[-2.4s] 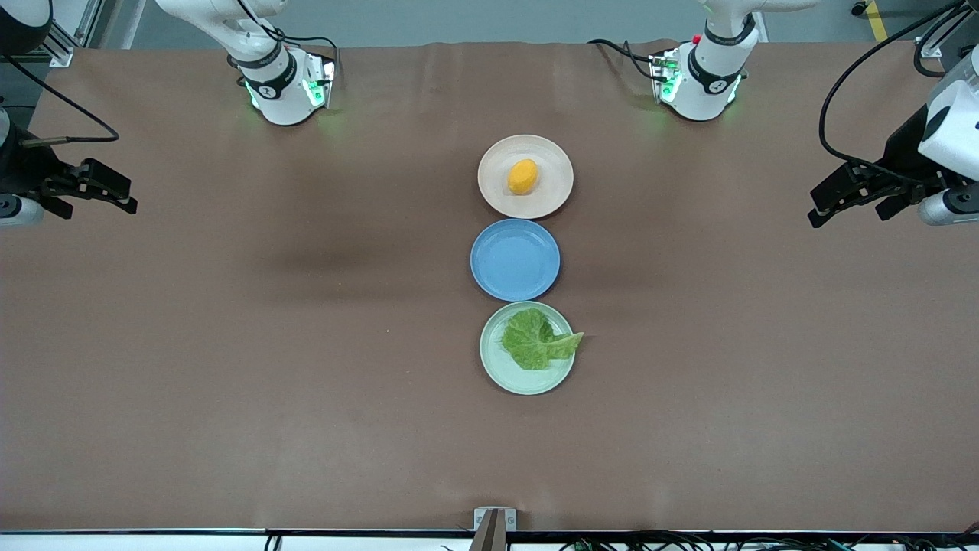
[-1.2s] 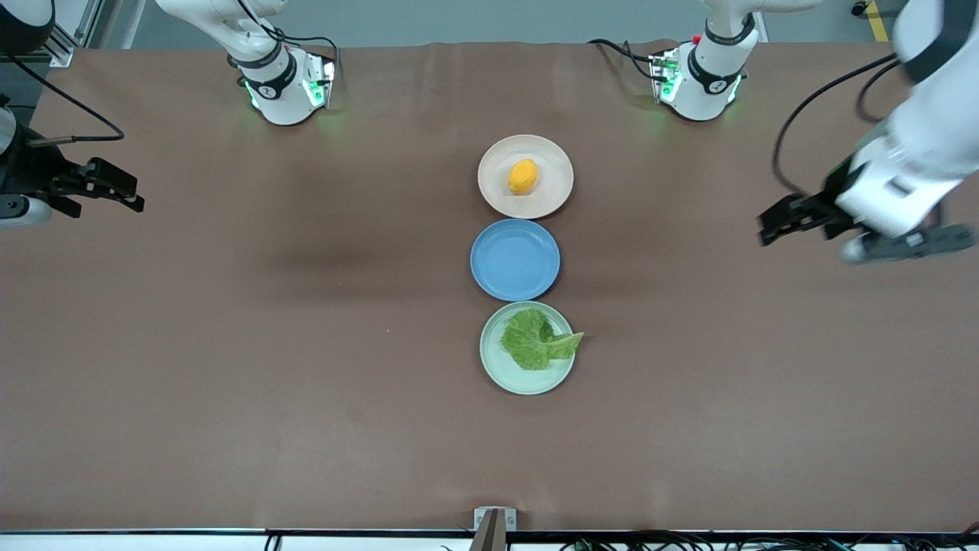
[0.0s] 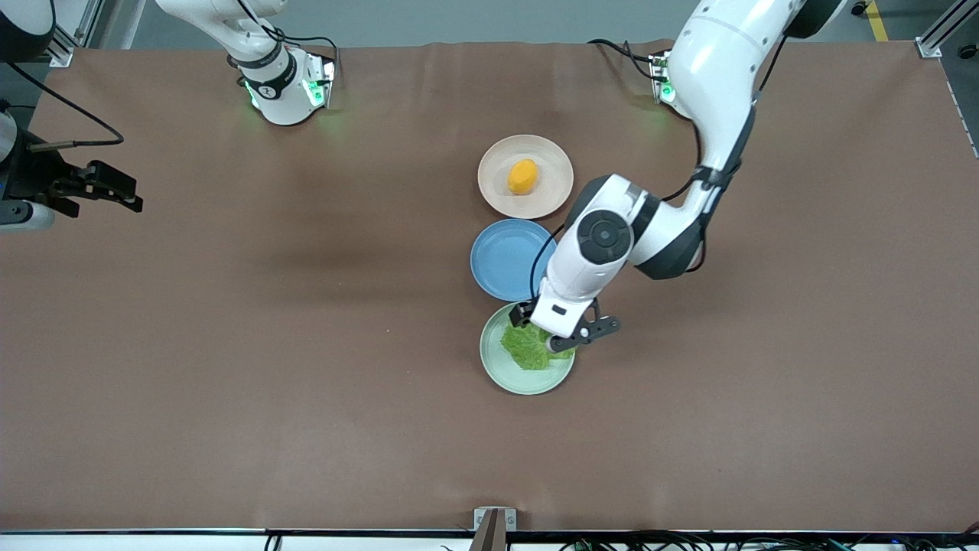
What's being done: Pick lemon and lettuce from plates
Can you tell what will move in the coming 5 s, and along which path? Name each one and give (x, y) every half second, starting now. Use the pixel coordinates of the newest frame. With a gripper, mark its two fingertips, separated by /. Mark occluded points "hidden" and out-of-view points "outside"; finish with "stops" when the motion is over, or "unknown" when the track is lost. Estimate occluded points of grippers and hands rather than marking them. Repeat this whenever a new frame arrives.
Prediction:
yellow lemon: (523, 176) (523, 176) (523, 176) (523, 176) (523, 176) (523, 176) (523, 176) (523, 180) (523, 182) hidden (358, 257)
green lettuce leaf: (537, 340) (537, 340) (537, 340) (537, 342) (537, 345) (555, 347) (644, 332) (676, 309) (701, 291) (697, 290) (691, 294)
robot's left gripper: (522, 323)/(563, 309) (517, 328)/(554, 316) (521, 327)/(548, 319) (524, 326)/(546, 319) (530, 324)/(536, 322) (535, 327)/(537, 326) (643, 306)/(646, 304) (686, 282)/(687, 281) (691, 272)/(692, 271) (686, 273)/(687, 272) (678, 283)/(698, 273)
robot's right gripper: (80, 212)/(139, 207) (112, 260)/(166, 256) (191, 248)/(241, 254) (320, 188)/(366, 209) (429, 143)/(467, 165) (488, 144)/(522, 163) (502, 164)/(533, 183) (511, 176)/(540, 194) (510, 185)/(530, 197) (463, 197)/(489, 209) (345, 254)/(374, 261)

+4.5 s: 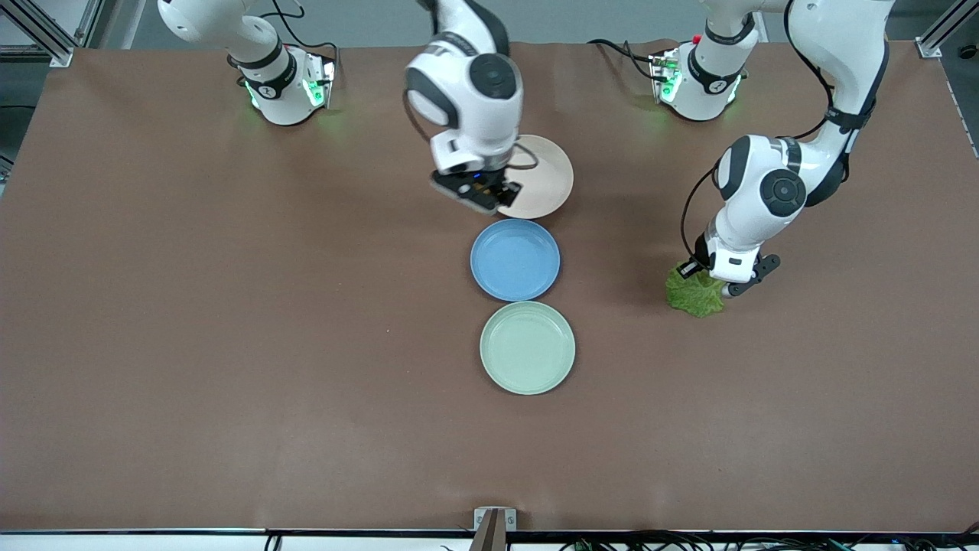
yellow lemon: hidden (363, 256) (279, 286) (271, 290) (268, 292) (271, 291) stops
robot's left gripper: (686, 273)/(688, 272) (679, 283)/(697, 273) (704, 257)/(748, 249) (754, 223)/(806, 216) (801, 213)/(860, 205) (801, 226)/(862, 219) stops
robot's right gripper: (467, 195)/(493, 208) (351, 251)/(379, 258) (258, 295)/(286, 295) (250, 298)/(277, 298) (254, 300)/(280, 300) (257, 297)/(283, 297) (261, 297)/(286, 296) (264, 296)/(292, 295) (240, 295)/(282, 293) (161, 292)/(211, 290) (104, 284)/(159, 284)

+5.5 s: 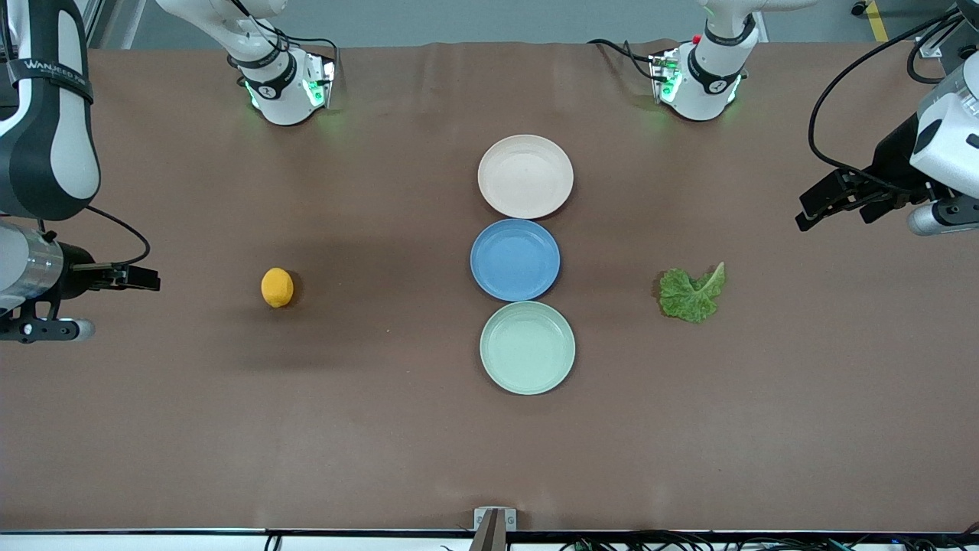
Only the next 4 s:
robot's right gripper: (100, 284)/(155, 285) (93, 267)/(149, 267) (83, 246)/(141, 242) (81, 215)/(140, 211) (72, 204)/(133, 200) (70, 208)/(131, 205) (76, 210)/(136, 205) stops

